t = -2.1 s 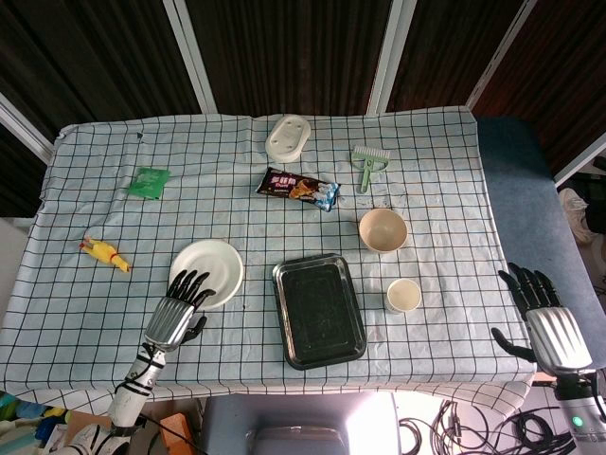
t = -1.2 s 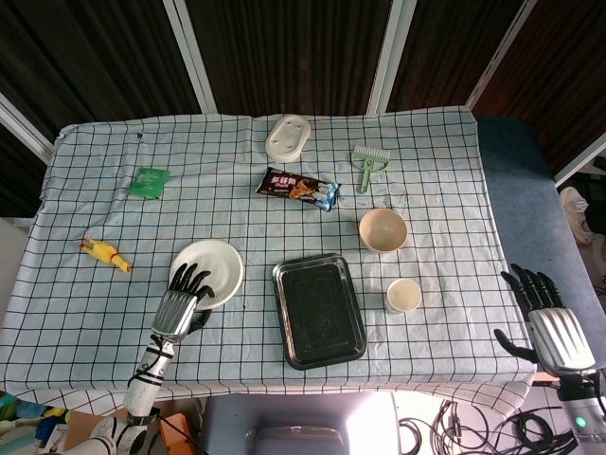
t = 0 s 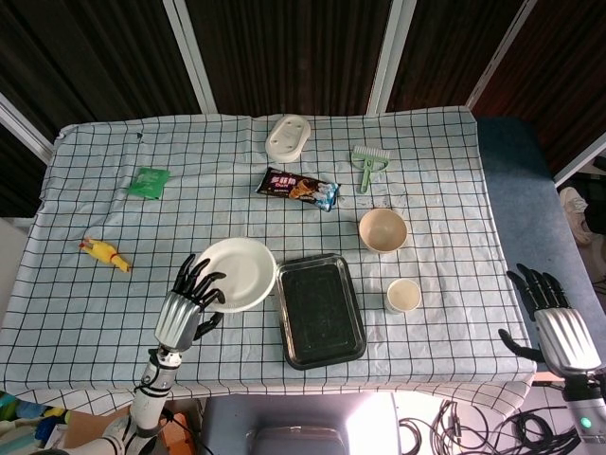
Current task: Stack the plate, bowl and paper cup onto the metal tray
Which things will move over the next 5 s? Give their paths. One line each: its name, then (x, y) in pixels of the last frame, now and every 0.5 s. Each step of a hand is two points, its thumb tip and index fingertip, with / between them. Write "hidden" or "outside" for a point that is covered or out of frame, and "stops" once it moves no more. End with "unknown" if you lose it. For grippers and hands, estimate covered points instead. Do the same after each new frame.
white paper plate: (234, 275) (303, 299) (316, 298) (315, 298) (309, 303) (305, 307) stops
left robot hand: (222, 313)/(223, 301) (281, 332)/(286, 322) (295, 328)/(303, 317) (295, 326)/(311, 297) (287, 333)/(303, 290) (272, 337)/(290, 294) (219, 327)/(233, 283) (160, 317)/(162, 270) (122, 314)/(114, 266) (125, 321)/(118, 273) (123, 322)/(116, 275)
right robot hand: (500, 330)/(507, 272) (515, 325)/(528, 265) (532, 320)/(549, 260) (542, 318)/(564, 259) (546, 317)/(571, 258) (548, 318)/(573, 259) (532, 313)/(551, 254) (484, 291)/(491, 240) (421, 256)/(416, 223) (401, 260)/(394, 235) (390, 258)/(387, 243)

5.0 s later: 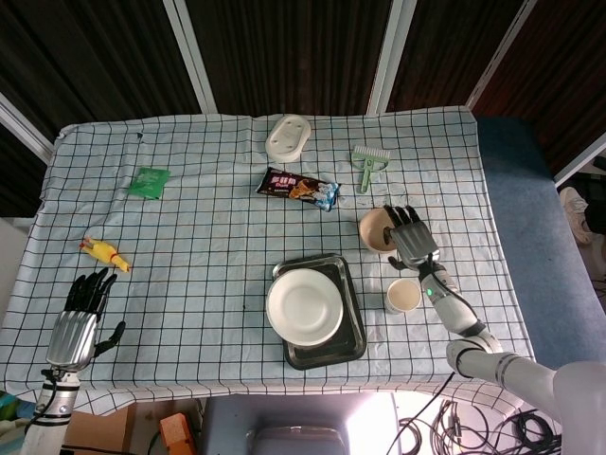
beige bowl: (383, 230) (376, 229) (357, 223) (311, 275) (302, 295) (318, 298) stops
white paper cup: (402, 297) (402, 297) (402, 297) (402, 297) (402, 297) (402, 297) (402, 297) (402, 297) (402, 297) (402, 296) (390, 288)
left robot hand: (123, 322)/(116, 275) (117, 320)/(108, 274) (103, 314)/(87, 269) (92, 317)/(74, 271) (102, 326)/(87, 278) (112, 331)/(103, 282) (115, 334)/(109, 285) (117, 345)/(116, 297) (117, 346)/(116, 297) (112, 343)/(108, 294) (107, 338)/(102, 290)
right robot hand: (390, 258)/(387, 243) (382, 254)/(381, 247) (365, 249)/(364, 241) (328, 301)/(322, 293) (318, 320)/(309, 310) (322, 326)/(307, 306) (347, 322)/(330, 293) (419, 316)/(404, 285) (421, 320)/(410, 297) (413, 310)/(409, 304) (401, 298)/(397, 291)

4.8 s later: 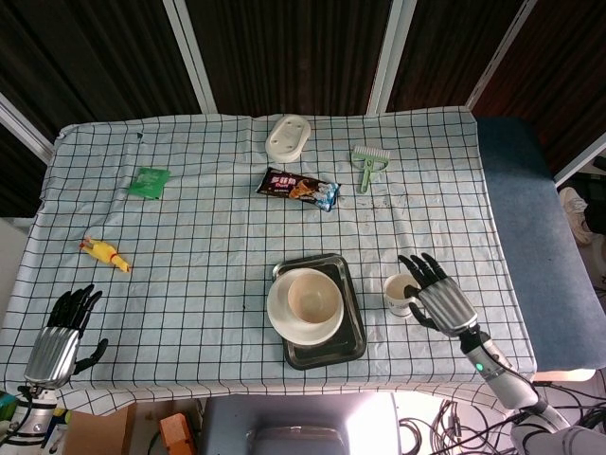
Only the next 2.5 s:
white paper cup: (401, 295) (369, 274) (310, 278) (307, 297) (316, 296) (316, 296)
right robot hand: (411, 303)/(406, 296) (383, 288)/(378, 282) (321, 290)/(314, 283) (320, 309)/(313, 301) (336, 319)/(322, 302) (383, 308)/(361, 266)

